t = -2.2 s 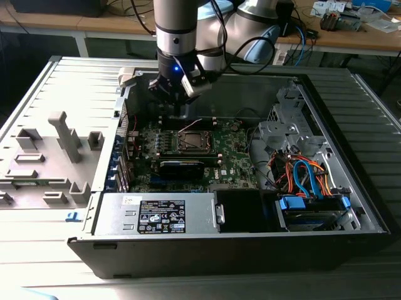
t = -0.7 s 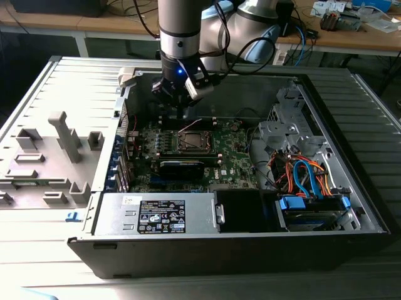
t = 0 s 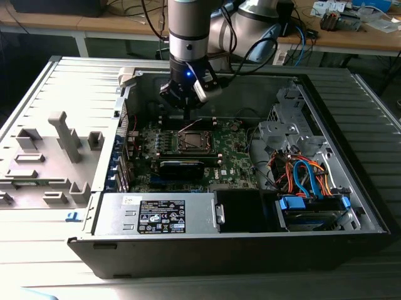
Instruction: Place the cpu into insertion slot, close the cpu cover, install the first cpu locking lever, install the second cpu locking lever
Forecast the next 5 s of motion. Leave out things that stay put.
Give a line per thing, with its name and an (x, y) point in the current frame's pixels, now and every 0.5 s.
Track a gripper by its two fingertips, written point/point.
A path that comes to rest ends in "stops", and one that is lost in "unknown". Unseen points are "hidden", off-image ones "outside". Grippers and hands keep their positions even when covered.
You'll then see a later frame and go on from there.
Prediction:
gripper: (186, 118)/(185, 118) (189, 119)/(188, 119) (189, 120)/(188, 120) (188, 122)/(188, 122) (188, 123)/(188, 123) (188, 124)/(188, 124) (189, 126)/(188, 126) (190, 128)/(190, 128) (192, 129)/(192, 129) (195, 130)/(194, 130) (197, 130)/(196, 130)

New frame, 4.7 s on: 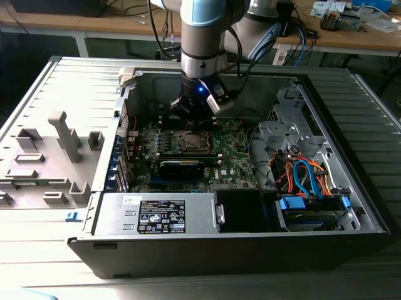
gripper: (195, 130)/(195, 130) (197, 130)/(197, 130) (200, 130)/(199, 130) (202, 130)/(202, 130) (202, 130)/(202, 130) (203, 128)/(202, 128) (203, 128)/(203, 128) (203, 130)/(203, 130) (203, 132)/(203, 132) (203, 135)/(203, 135) (204, 138)/(203, 138)

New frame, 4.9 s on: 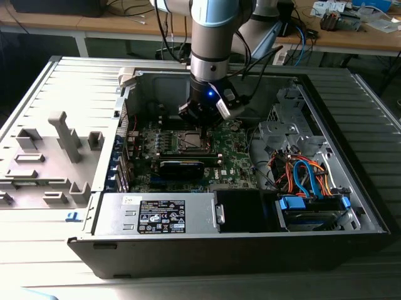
gripper: (204, 137)/(203, 137) (204, 136)/(204, 136) (204, 132)/(204, 132) (204, 132)/(204, 132) (204, 132)/(204, 132) (205, 134)/(204, 134) (205, 139)/(205, 139) (206, 143)/(205, 143) (206, 144)/(205, 144) (205, 146)/(205, 146) (201, 147)/(201, 147)

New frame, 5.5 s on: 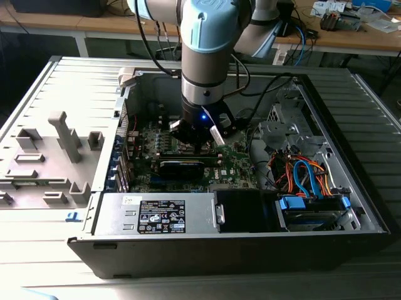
gripper: (198, 150)/(198, 150) (195, 148)/(195, 148) (190, 150)/(190, 150) (183, 148)/(183, 148) (179, 149)/(179, 149) stops

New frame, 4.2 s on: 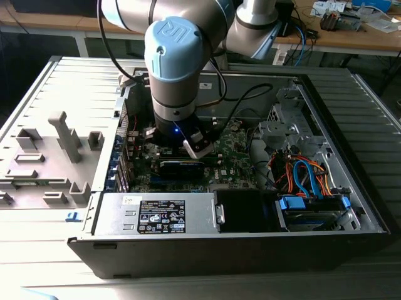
gripper: (176, 150)/(176, 150) (176, 149)/(176, 149) (176, 149)/(176, 149) (176, 146)/(176, 146) (182, 146)/(182, 146) (185, 142)/(185, 142) (190, 139)/(190, 139) (192, 138)/(192, 138) (193, 137)/(193, 138) (193, 136)/(193, 136) (193, 134)/(193, 134)

